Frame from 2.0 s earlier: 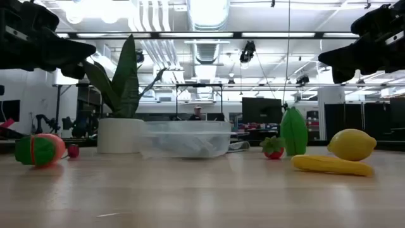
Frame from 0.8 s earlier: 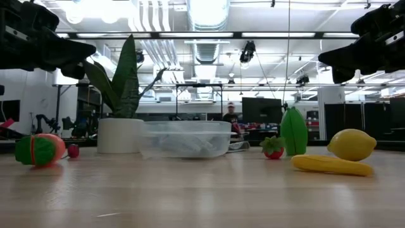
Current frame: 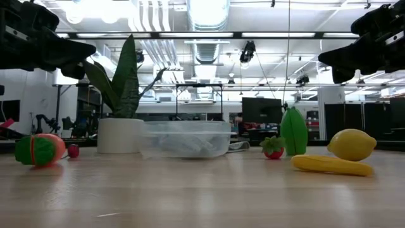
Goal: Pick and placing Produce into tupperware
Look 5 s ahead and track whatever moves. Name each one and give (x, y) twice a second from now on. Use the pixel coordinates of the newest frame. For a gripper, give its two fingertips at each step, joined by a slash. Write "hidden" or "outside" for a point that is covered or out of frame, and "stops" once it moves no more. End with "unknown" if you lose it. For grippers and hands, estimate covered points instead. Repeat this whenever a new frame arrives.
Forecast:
robot's left gripper: (90, 53)/(90, 53) (90, 53)/(90, 53) (90, 53)/(90, 53) (90, 54)/(90, 54) (93, 43)/(93, 43) (101, 47)/(100, 47) stops
robot's right gripper: (319, 58)/(319, 58) (319, 58)/(319, 58) (319, 58)/(319, 58) (319, 58)/(319, 58) (318, 55)/(318, 55) (308, 52)/(306, 56) (264, 57)/(266, 56) (236, 99)/(234, 96) (230, 129)/(223, 123) (227, 137)/(219, 130) (221, 139)/(214, 132)

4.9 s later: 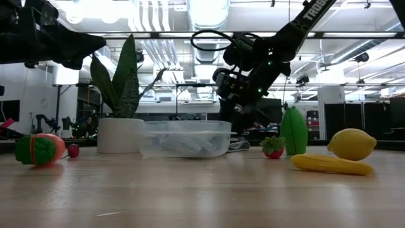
grey checked dish towel: (197, 141) (197, 141) (198, 137) (199, 130) (211, 99) (237, 59) (263, 87) (289, 115) (291, 129) (292, 136) (291, 137)
robot's right gripper: (221, 137)/(214, 130) (216, 138)/(211, 132) (212, 133)/(212, 133) (208, 109)/(208, 109) (207, 49)/(207, 49) (238, 13)/(238, 13) (261, 29)/(261, 29) (287, 76)/(287, 76) (306, 112)/(306, 112) (307, 128)/(307, 128) (294, 126)/(298, 127)

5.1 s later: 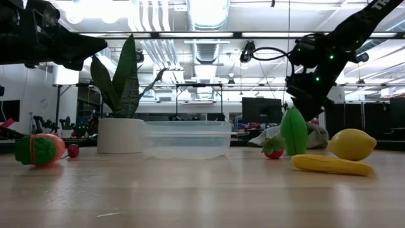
robot's right gripper: (291, 125)/(297, 126) (267, 60)/(271, 69) (285, 4)/(281, 18) outside/(285, 1) (296, 21)/(286, 34) (295, 52)/(284, 66) (298, 86)/(288, 97) (299, 106)/(290, 115) (296, 126)/(288, 132) (293, 141)/(287, 145) (291, 143)/(286, 147)

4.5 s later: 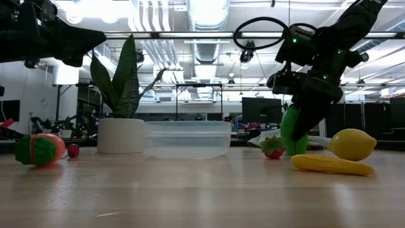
green toy starfruit: (294, 131) (294, 131) (294, 131) (290, 128) (283, 122) (268, 117) (244, 116) (220, 115) (212, 121) (215, 127) (217, 127)
robot's right gripper: (293, 141)/(287, 145) (291, 143)/(286, 147) (291, 142)/(286, 147) (291, 144)/(288, 147) (289, 143)/(286, 145) (258, 111)/(257, 115) (218, 95)/(216, 99) (205, 125)/(203, 126) (206, 126)/(204, 127) (205, 125)/(203, 127) (199, 113)/(198, 116)

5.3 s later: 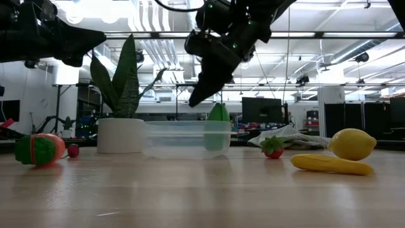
red toy strawberry: (273, 148) (273, 148) (273, 148) (273, 148) (273, 148) (273, 148) (273, 148) (274, 148) (279, 148) (276, 139) (246, 95)
robot's right gripper: (191, 100)/(190, 104) (226, 45)/(222, 54) (271, 22)/(259, 34) (280, 44)/(267, 57) (284, 89)/(268, 93) (278, 139)/(263, 136) (268, 143)/(256, 137) (270, 146)/(261, 141) (268, 146)/(266, 145) (267, 144)/(267, 144) (239, 86)/(239, 86)

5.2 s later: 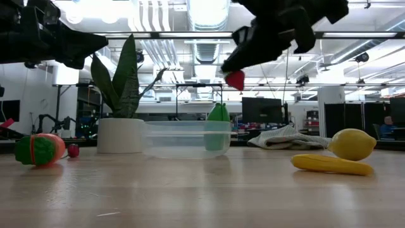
red toy strawberry: (234, 78) (225, 93) (217, 109) (211, 122) (208, 133) (205, 144) stops
robot's right gripper: (223, 69)/(223, 69) (204, 97)/(204, 97) (200, 105)/(200, 105) (201, 113)/(201, 113) (201, 112)/(200, 112) (203, 92)/(202, 91) (257, 20)/(245, 31) (261, 11)/(252, 31) (290, 40)/(296, 57) (331, 80)/(345, 89) (329, 126)/(344, 124)

